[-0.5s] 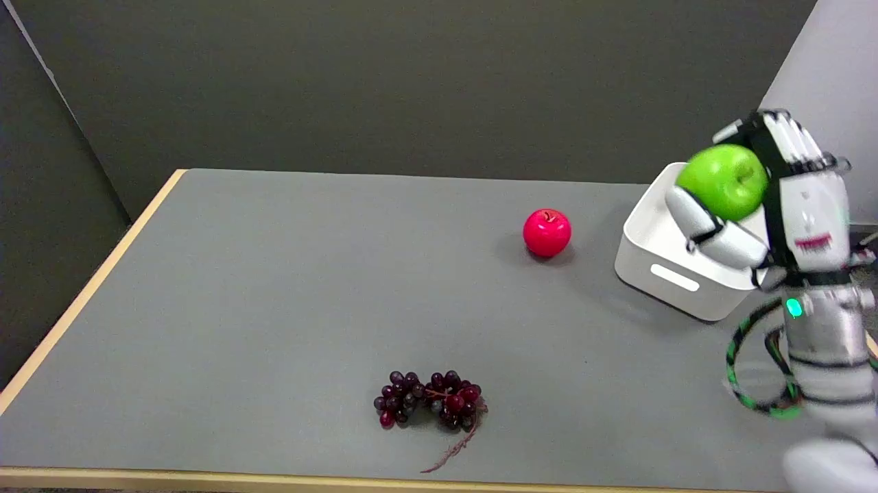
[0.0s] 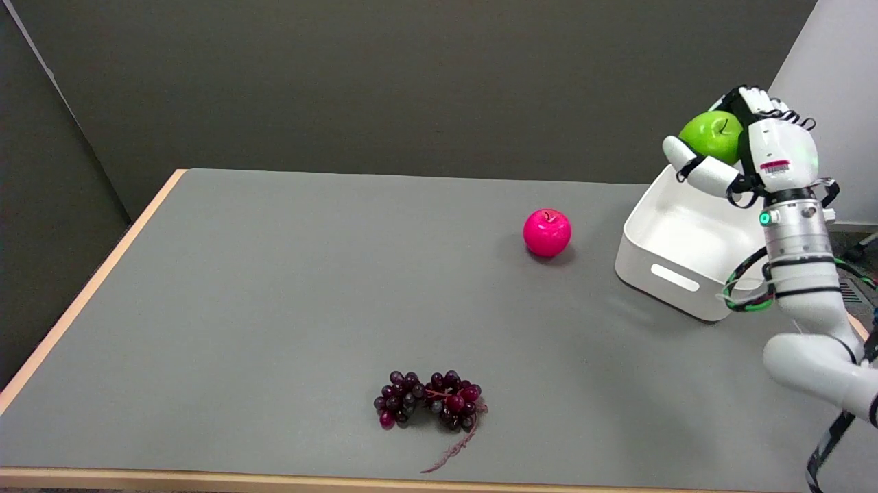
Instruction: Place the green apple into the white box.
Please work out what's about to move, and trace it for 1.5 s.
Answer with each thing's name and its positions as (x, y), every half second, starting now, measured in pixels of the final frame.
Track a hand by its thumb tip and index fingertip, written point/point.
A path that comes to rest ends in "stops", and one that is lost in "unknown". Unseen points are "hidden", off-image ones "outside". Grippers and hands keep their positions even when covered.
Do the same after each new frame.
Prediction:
green apple: (713, 140) (716, 178) (702, 197) (675, 215)
white robot hand: (668, 142)/(709, 111) (677, 176)/(717, 154) (671, 192)/(707, 161) (658, 179)/(701, 123)

